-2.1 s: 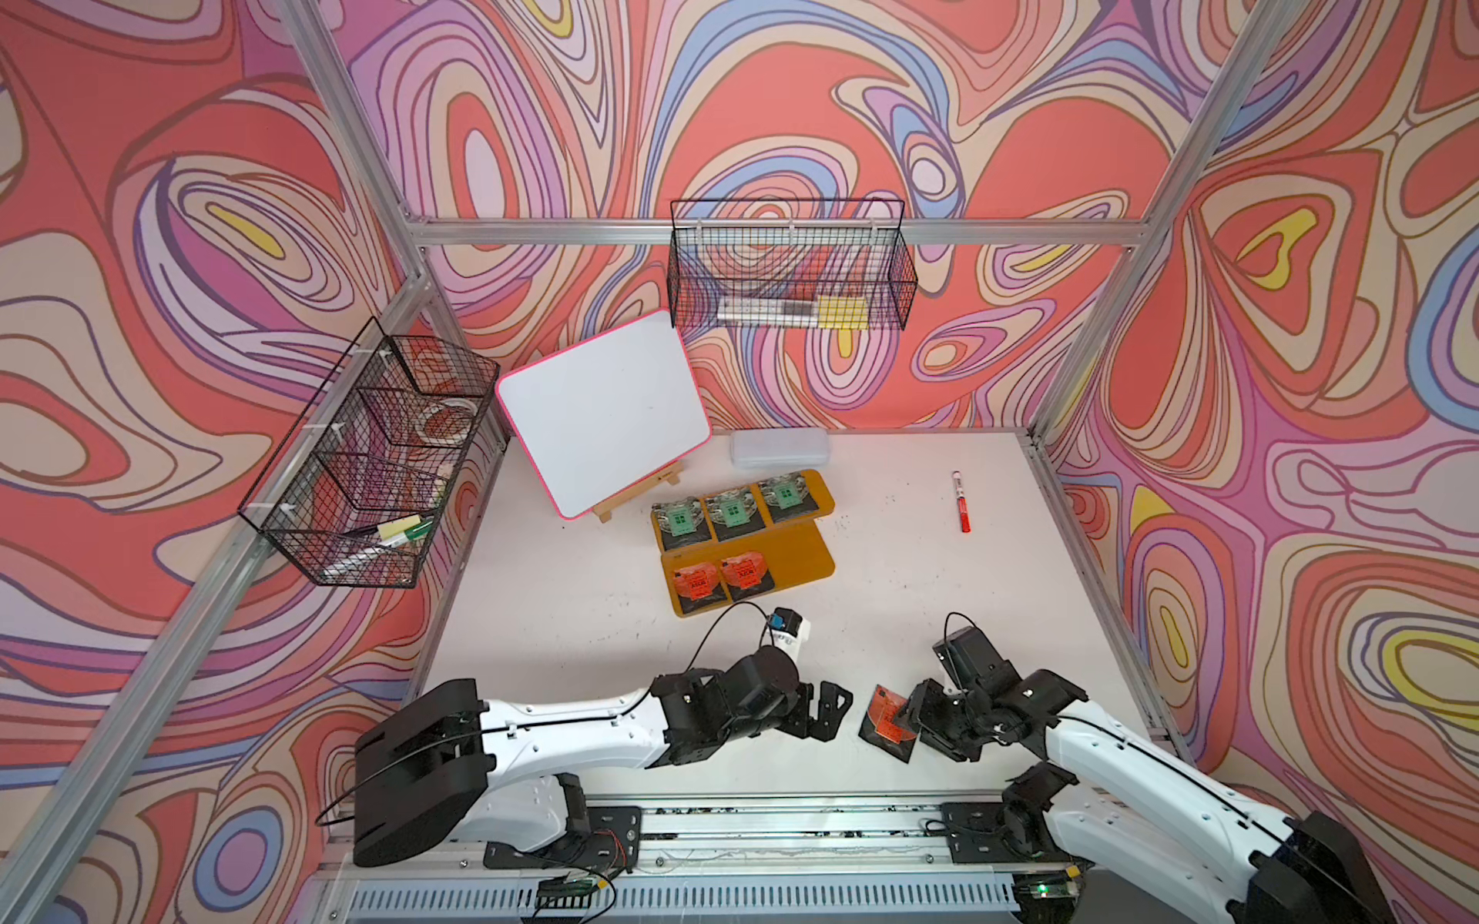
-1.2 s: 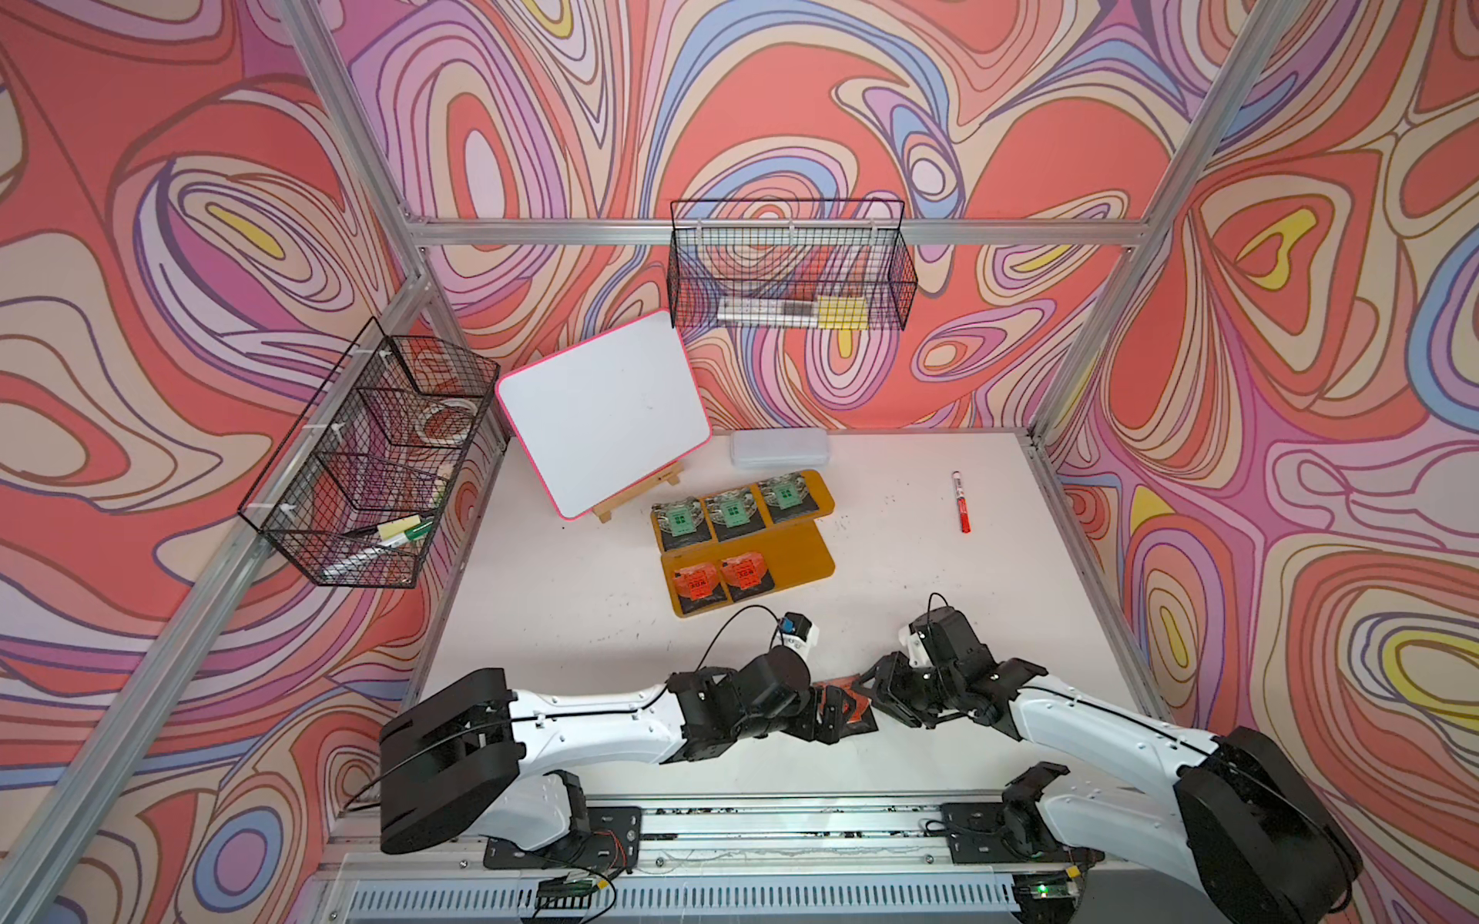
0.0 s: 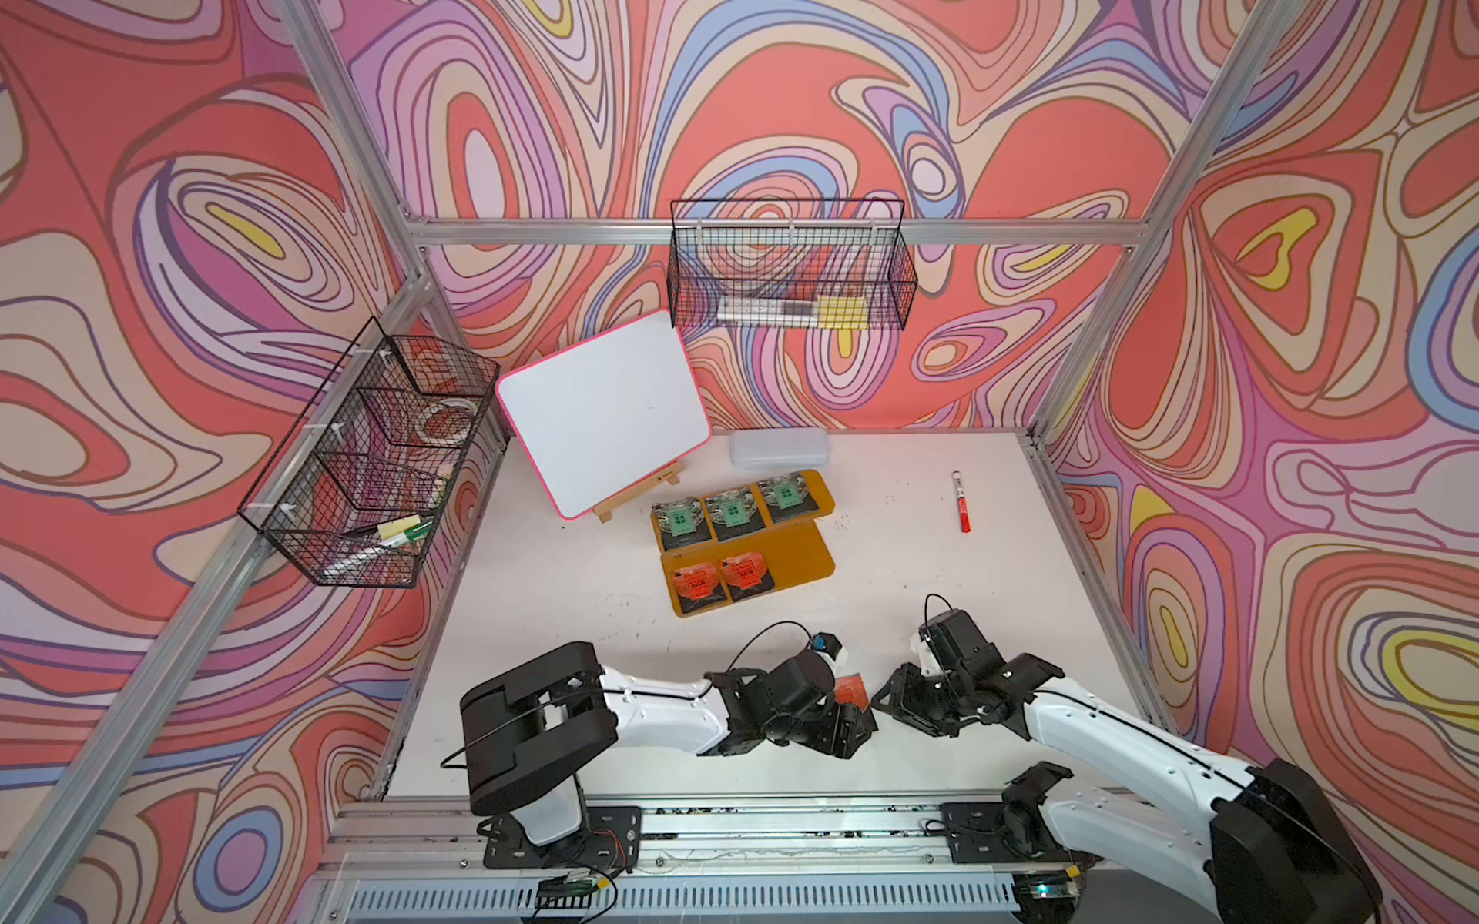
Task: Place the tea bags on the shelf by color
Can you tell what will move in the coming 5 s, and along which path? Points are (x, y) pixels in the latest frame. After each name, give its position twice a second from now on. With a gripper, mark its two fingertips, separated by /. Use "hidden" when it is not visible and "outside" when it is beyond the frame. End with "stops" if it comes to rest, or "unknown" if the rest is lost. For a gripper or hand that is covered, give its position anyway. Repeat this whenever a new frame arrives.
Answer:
red tea bag: (846, 707) (846, 707) (848, 705) (848, 705) (848, 704) (848, 702) (848, 700) (846, 696) (832, 657) (817, 617) (814, 584)
robot's left gripper: (833, 722)/(871, 735) (831, 723)/(870, 735) (828, 724)/(868, 736) (828, 723)/(867, 734) (828, 723)/(867, 734) (829, 723)/(869, 733) (829, 722)/(869, 733) (824, 717)/(871, 729) (783, 673)/(836, 680) (726, 645)/(784, 652) (703, 649)/(762, 656)
robot's right gripper: (875, 703)/(895, 715) (872, 704)/(891, 715) (865, 702)/(884, 712) (859, 705)/(877, 716) (861, 706)/(878, 716) (855, 708)/(868, 717) (862, 709)/(864, 712) (863, 705)/(864, 706) (846, 661)/(847, 662) (831, 618)/(832, 619) (829, 584)/(830, 584)

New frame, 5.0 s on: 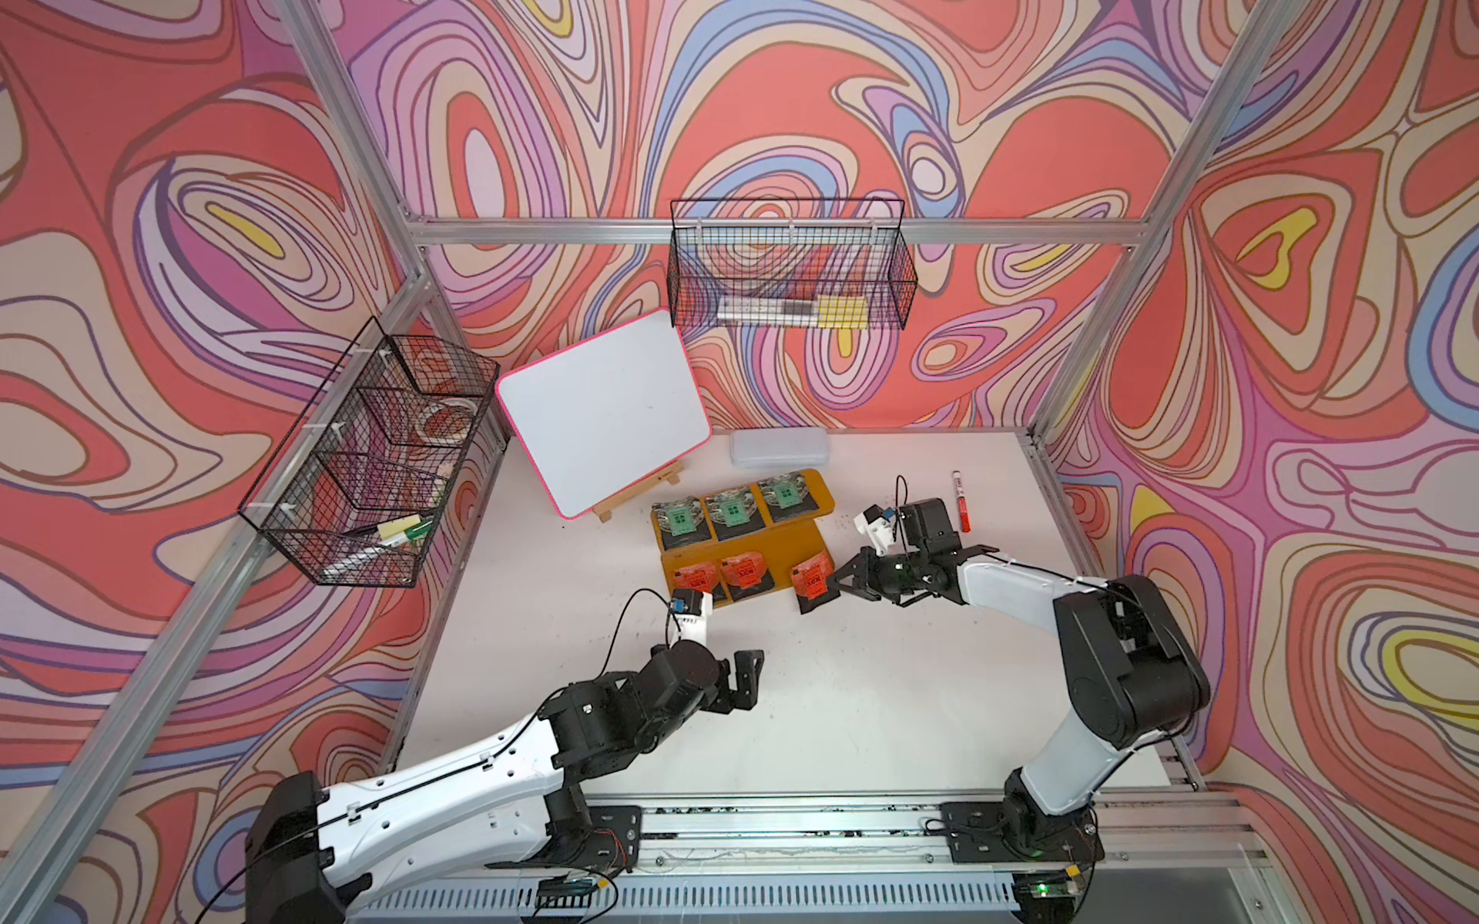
red tea bag: (813, 582) (805, 566) (799, 559) stops
robot's left gripper: (703, 649)/(762, 655) (701, 649)/(760, 655) (700, 650)/(759, 656) (698, 651)/(758, 658) (698, 651)/(758, 657) (697, 651)/(757, 656) (696, 650)/(755, 655) (691, 649)/(751, 654) (653, 624)/(718, 633) (602, 588)/(674, 600) (563, 566)/(632, 569)
robot's right gripper: (829, 582)/(830, 583) (820, 565)/(821, 566) (814, 558)/(815, 559) (811, 557)/(812, 558) (809, 559)/(810, 560) (807, 556)/(812, 560) (808, 556)/(814, 561) (828, 552)/(835, 557) (855, 532)/(893, 550) (912, 517)/(963, 529) (929, 525)/(984, 535)

